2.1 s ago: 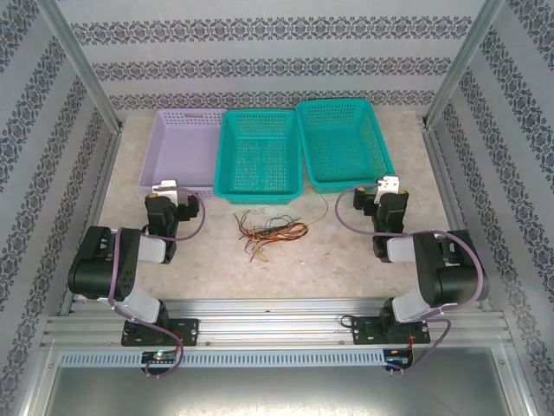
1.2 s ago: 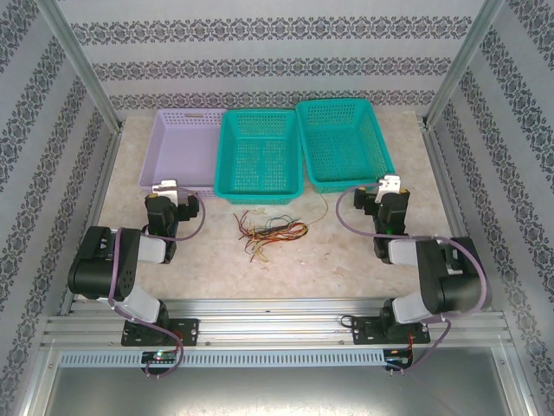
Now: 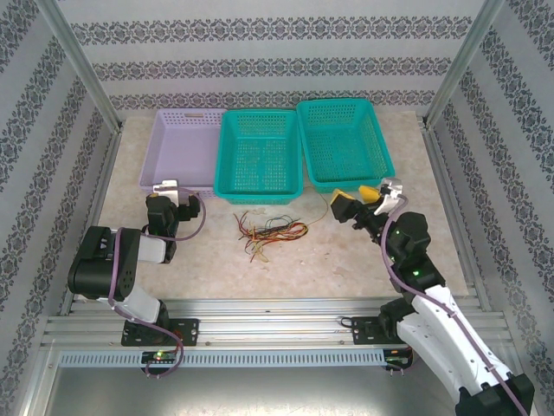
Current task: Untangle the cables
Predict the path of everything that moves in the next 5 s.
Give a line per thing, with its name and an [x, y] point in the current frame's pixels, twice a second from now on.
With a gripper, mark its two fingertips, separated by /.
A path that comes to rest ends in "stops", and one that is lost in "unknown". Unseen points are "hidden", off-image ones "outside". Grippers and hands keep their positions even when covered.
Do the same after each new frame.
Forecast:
robot's left gripper: [161, 194]/[191, 193] [161, 194]/[191, 193] [162, 194]/[192, 193] [139, 190]/[170, 181] [150, 202]/[173, 186] [188, 216]/[211, 203] [211, 242]/[234, 235] [233, 245]/[258, 243] [240, 235]/[262, 232] [246, 234]/[259, 233] [252, 233]/[255, 232]
robot's right gripper: [336, 191]/[359, 189] [318, 209]/[340, 209] [292, 240]/[317, 234] [278, 239]/[303, 231] [270, 238]/[295, 229] [273, 239]/[297, 233] [281, 236]/[306, 234] [283, 240]/[307, 238] [285, 240]/[309, 238] [285, 241]/[309, 239] [283, 245]/[308, 243]

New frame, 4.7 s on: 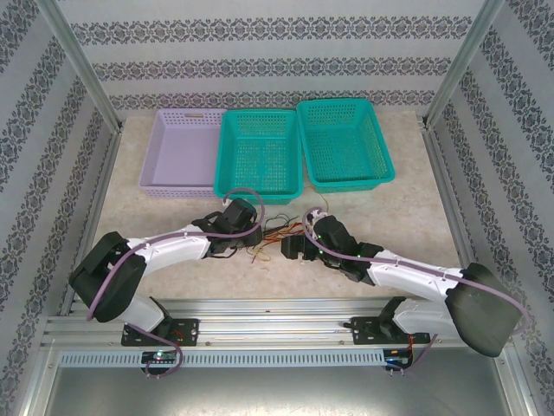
tangled multicolored cable bundle: [273, 232] [271, 233] [270, 236] [270, 237] [270, 237] [273, 236] [277, 235] [278, 236] [280, 240] [282, 240] [277, 236]
red cable: [277, 234] [276, 235] [275, 238] [274, 239] [275, 239] [283, 238] [290, 239] [291, 240] [290, 245] [289, 247] [285, 243]
red cable: [280, 236] [279, 237] [277, 241] [276, 242] [277, 243] [285, 242] [292, 243] [293, 244] [293, 252] [291, 257] [286, 252]
robot's left gripper: [248, 234]/[257, 233] [254, 233]/[254, 232] [252, 241]/[252, 240] [253, 238]/[254, 238] [252, 239]/[253, 239] [244, 237]/[244, 237] [238, 235]/[239, 235] [238, 234]/[238, 234] [248, 232]/[248, 232] [259, 220]/[259, 220] [259, 216]/[259, 216]
robot's right gripper: [284, 243]/[308, 241] [282, 241]/[307, 240] [284, 233]/[306, 237] [282, 236]/[296, 239] [289, 235]/[289, 235] [311, 227]/[311, 227] [333, 225]/[333, 225] [333, 223]/[339, 225] [306, 225]/[322, 224] [276, 239]/[290, 234] [274, 230]/[285, 226]

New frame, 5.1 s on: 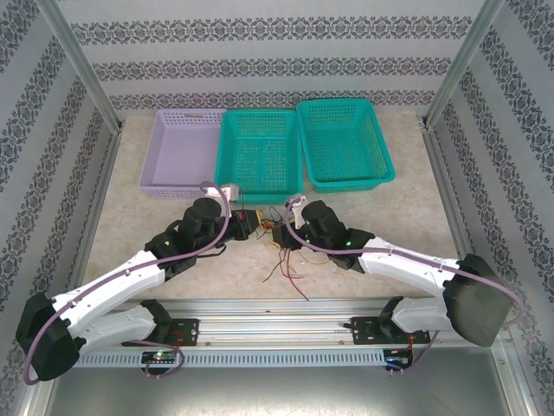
tangled multicolored cable bundle: [275, 235] [274, 235] [272, 234] [275, 233] [270, 230] [271, 229] [270, 225] [245, 231] [256, 233] stops
red cable: [283, 242] [281, 242] [280, 240] [287, 239] [287, 228] [289, 225] [287, 223] [257, 234] [262, 239] [266, 239] [265, 235]
red cable: [284, 251] [281, 252] [279, 247] [286, 244] [294, 231] [298, 225] [299, 222] [261, 233] [267, 243] [272, 244] [273, 243]
robot's left gripper: [259, 215]/[259, 215] [258, 214]/[259, 214] [242, 213]/[242, 213] [233, 212]/[234, 212] [216, 205]/[217, 205] [195, 202]/[196, 202] [187, 195]/[188, 195] [195, 194]/[196, 194] [224, 188]/[225, 188] [239, 185]/[239, 185] [237, 181]/[238, 181]
robot's right gripper: [273, 230]/[284, 226] [273, 228]/[273, 228] [300, 222]/[301, 222] [335, 210]/[336, 210] [371, 210]/[372, 210] [388, 213]/[388, 214] [396, 205]/[397, 206] [379, 204]/[382, 206] [308, 206]/[323, 205] [274, 218]/[289, 211] [267, 238]/[279, 229]

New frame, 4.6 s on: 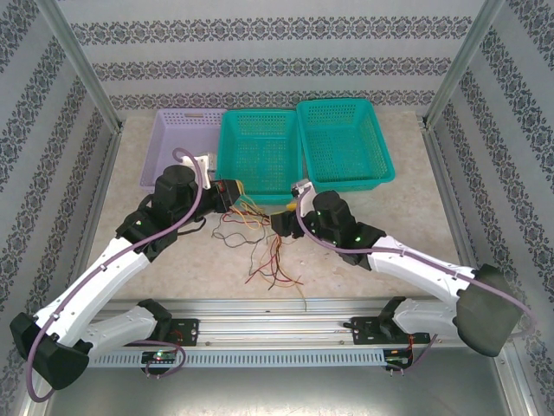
tangled multicolored cable bundle: [258, 232] [258, 229] [259, 226] [260, 225] [262, 224] [250, 222] [267, 226] [279, 219] [280, 218] [263, 227] [246, 236]
red cable: [266, 238] [265, 234] [264, 230] [265, 230] [267, 230] [261, 230] [293, 236] [322, 225] [343, 210] [349, 189] [355, 169]
red cable: [273, 244] [273, 242] [274, 240] [275, 240] [277, 241] [268, 234] [278, 234] [300, 232] [304, 234] [283, 239] [262, 244]
robot's left gripper: [239, 185]/[240, 185] [238, 181]/[238, 181] [240, 178]/[241, 178] [242, 178]/[242, 178] [240, 180]/[240, 179] [221, 174]/[222, 174] [223, 177]/[224, 177] [213, 187]/[214, 186] [179, 188]/[180, 188] [193, 188]/[193, 188] [216, 188]/[216, 188]
robot's right gripper: [271, 216]/[286, 208] [262, 241]/[274, 231] [230, 252]/[248, 236] [228, 232]/[246, 219] [245, 212]/[245, 212] [272, 219]/[272, 219] [303, 213]/[303, 213] [355, 199]/[355, 199] [392, 208]/[392, 208] [382, 204]/[382, 204] [390, 161]/[390, 161]

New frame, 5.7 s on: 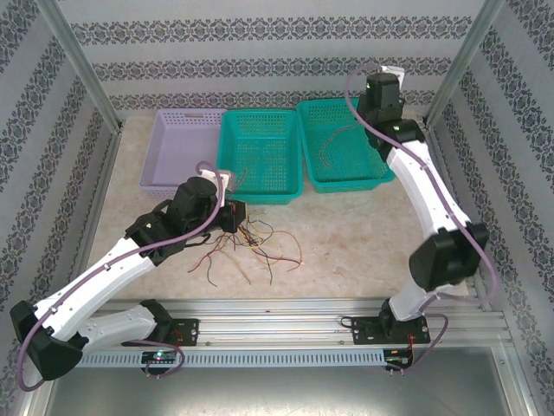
tangled multicolored cable bundle: [248, 243] [248, 243] [248, 244] [248, 244] [256, 242] [266, 239] [272, 237] [272, 236] [274, 230] [278, 221] [271, 222]
red cable: [342, 135] [337, 144] [331, 153] [335, 153] stops
red cable: [264, 250] [264, 250] [265, 250] [265, 250] [272, 253] [280, 256] [285, 257] [285, 257] [297, 240] [330, 219] [358, 212]
robot's left gripper: [244, 207]/[245, 207] [249, 210]/[250, 210] [250, 212]/[251, 213] [250, 213]/[251, 213] [256, 210]/[257, 210] [258, 188]/[259, 188] [267, 182]/[267, 182] [265, 179]/[265, 179] [251, 179]/[252, 179] [214, 177]/[215, 177] [194, 183]/[195, 183]
robot's right gripper: [380, 100]/[380, 100] [356, 116]/[356, 116] [344, 140]/[348, 140] [338, 142]/[351, 142] [318, 135]/[338, 136] [301, 214]/[317, 208] [287, 241]/[301, 233] [280, 235]/[292, 230] [300, 218]/[300, 218] [369, 209]/[370, 209] [408, 209]/[408, 209]

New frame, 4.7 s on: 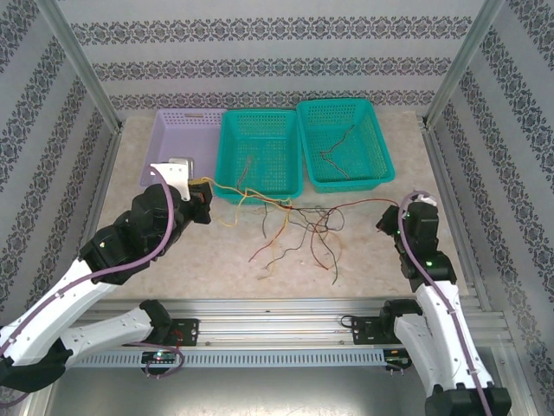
tangled multicolored cable bundle: [280, 219] [265, 224] [261, 229] stops
red cable: [343, 218] [368, 209] [406, 205] [435, 199] [414, 163] [392, 128] [371, 125] [350, 130] [331, 134] [324, 148] [325, 156]
robot's left gripper: [206, 182]/[207, 182] [188, 184]/[189, 184] [185, 189]/[186, 190] [186, 197]/[187, 197] [201, 202]/[202, 202] [207, 205]/[208, 205] [209, 204]/[210, 205] [211, 205]/[212, 205] stops
robot's right gripper: [391, 210]/[391, 210] [418, 210]/[418, 210] [435, 203]/[435, 203] [449, 195]/[449, 195] [438, 144]/[438, 145] [400, 101]/[400, 102] [376, 96]/[376, 96] [361, 71]/[361, 71] [356, 99]/[356, 99] [346, 130]/[347, 130] [341, 143]/[348, 144]

